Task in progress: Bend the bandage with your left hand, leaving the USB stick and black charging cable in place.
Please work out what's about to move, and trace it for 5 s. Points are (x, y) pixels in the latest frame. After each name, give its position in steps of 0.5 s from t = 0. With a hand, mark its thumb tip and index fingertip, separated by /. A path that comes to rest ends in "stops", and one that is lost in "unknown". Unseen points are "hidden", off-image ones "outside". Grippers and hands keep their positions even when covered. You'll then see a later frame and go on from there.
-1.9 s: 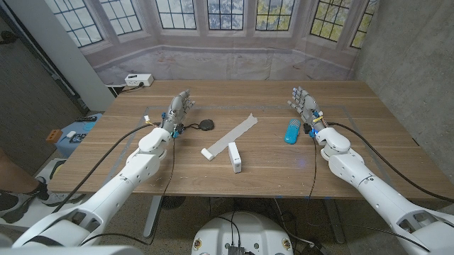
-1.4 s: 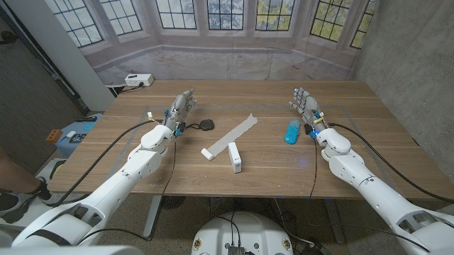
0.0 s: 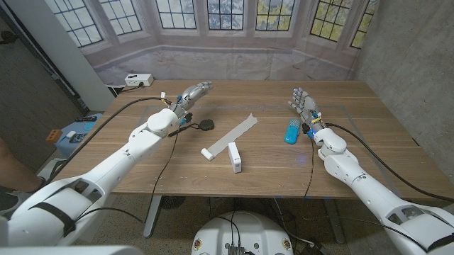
left robot hand: (207, 92)/(212, 84) (214, 90)/(220, 84) (221, 90)/(227, 85) (228, 92)/(231, 85) (233, 93)/(235, 85) (237, 94)/(237, 83) (239, 95)/(242, 85) (240, 96)/(244, 88) (241, 97)/(244, 90) (243, 98)/(245, 92) (244, 102)/(247, 95)
right robot hand: (289, 102)/(295, 89) (289, 102)/(296, 89) (290, 102)/(297, 90) (292, 103)/(299, 91) (293, 104)/(301, 92) (294, 105)/(302, 93) (296, 106)/(304, 94) (297, 107)/(306, 95) (299, 108)/(308, 97) (300, 110)/(309, 98) (301, 111)/(311, 99)

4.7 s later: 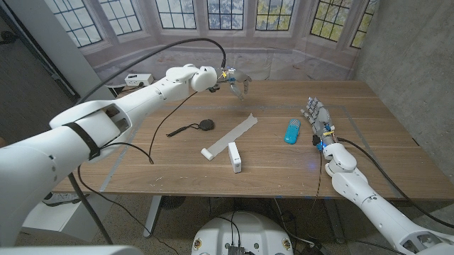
left robot hand: (243, 100)/(245, 94) (245, 103)/(247, 96) (247, 106)/(249, 98) (248, 108)/(250, 100) (249, 110)/(250, 101) (249, 112)/(250, 103) (249, 114)/(250, 105) (249, 116)/(251, 106) (250, 117)/(252, 107) stops
right robot hand: (301, 110)/(310, 98) (302, 111)/(311, 99) (302, 111)/(311, 98) (303, 107)/(311, 95) (303, 103)/(311, 91) (302, 102)/(310, 90) stops

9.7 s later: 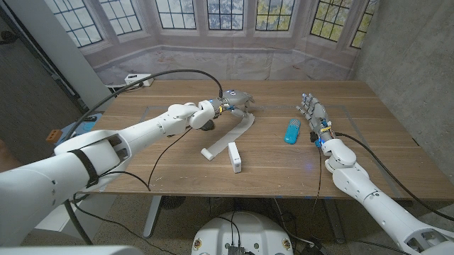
left robot hand: (245, 117)/(247, 113) (243, 117)/(245, 113) (241, 117)/(243, 113) (239, 117)/(241, 113) (236, 117)/(238, 114) (233, 117)/(235, 114) (231, 117)/(233, 115) (229, 119)/(231, 116) (227, 120)/(229, 117) (224, 122)/(227, 119) (222, 123)/(224, 120)
right robot hand: (297, 106)/(304, 94) (296, 106)/(303, 94) (296, 106)/(303, 94) (295, 106)/(302, 94) (294, 107)/(301, 95) (293, 107)/(299, 95) (292, 108)/(298, 95) (292, 109)/(298, 96) (291, 110)/(297, 97) stops

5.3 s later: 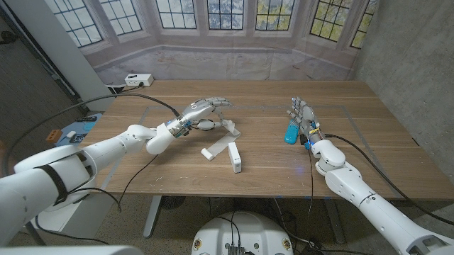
left robot hand: (221, 124)/(223, 121) (222, 128)/(224, 125) (220, 130)/(222, 127) (219, 131)/(221, 128) (221, 133)/(223, 131) (221, 136)/(223, 135) (219, 139)/(221, 136) (219, 141)/(221, 138) (218, 142)/(220, 140) stops

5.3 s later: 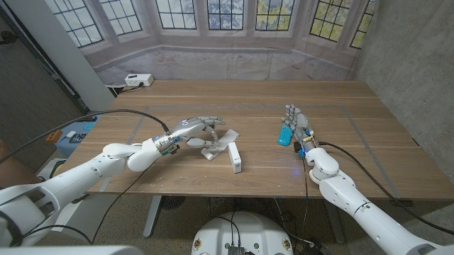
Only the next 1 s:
left robot hand: (214, 145)/(216, 140) (216, 143)/(220, 132) (216, 141)/(221, 125)

